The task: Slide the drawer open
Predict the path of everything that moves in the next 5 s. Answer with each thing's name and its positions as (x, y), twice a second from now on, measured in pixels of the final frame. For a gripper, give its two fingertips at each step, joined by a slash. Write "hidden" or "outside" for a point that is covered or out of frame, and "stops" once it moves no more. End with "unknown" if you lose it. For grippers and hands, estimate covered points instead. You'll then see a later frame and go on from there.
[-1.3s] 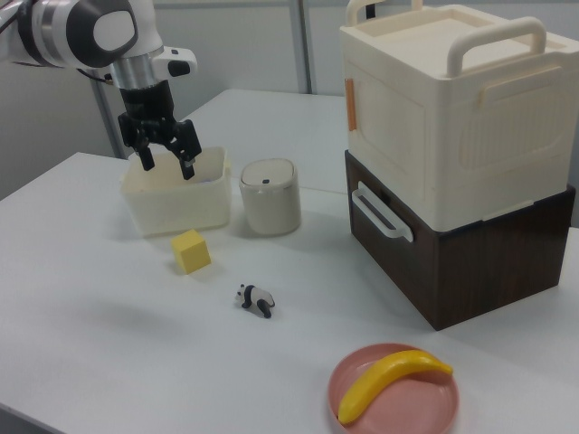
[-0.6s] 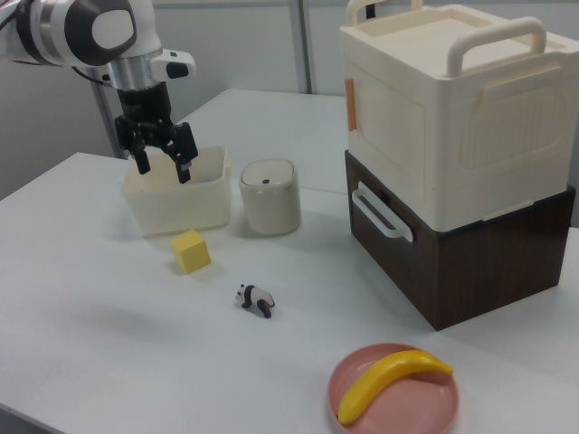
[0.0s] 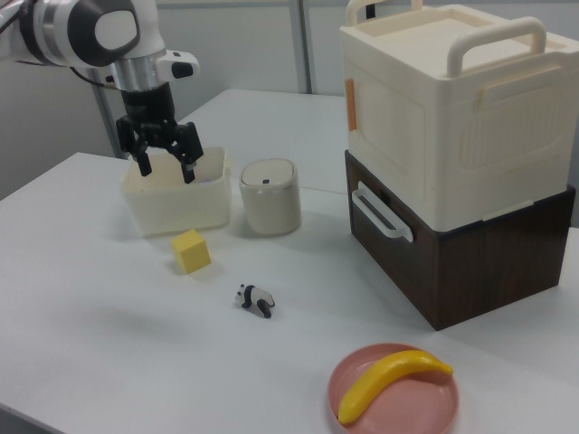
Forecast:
gripper: (190, 182)/(150, 176) (223, 190)/(175, 190) (295, 202)/(248, 212) (353, 191)/(312, 214) (383, 202)/(351, 228) (385, 202)/(359, 226) (387, 200)/(356, 228) (385, 201)/(354, 229) (382, 209)/(351, 234) (375, 217)/(364, 226) (373, 219)/(368, 223)

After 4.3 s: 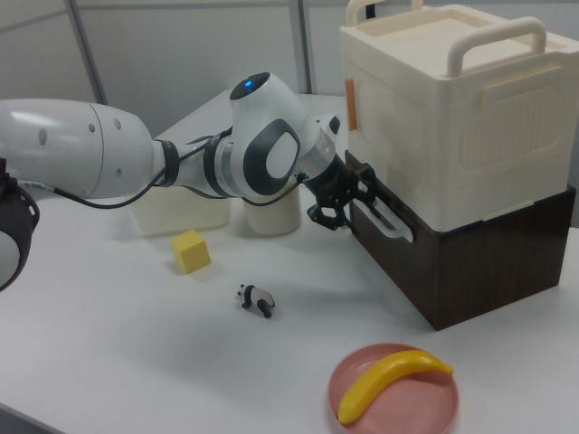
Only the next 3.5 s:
wooden drawer with white handle: (426, 212) (421, 215) (416, 217) (395, 222) (363, 228) (356, 230) stops
gripper: (378, 216)/(359, 231) (374, 218)/(367, 223) (372, 219)/(367, 223) (336, 229)/(331, 233) (305, 235)/(299, 239) (302, 227)/(285, 242) (289, 212)/(253, 236) (237, 199)/(194, 205)

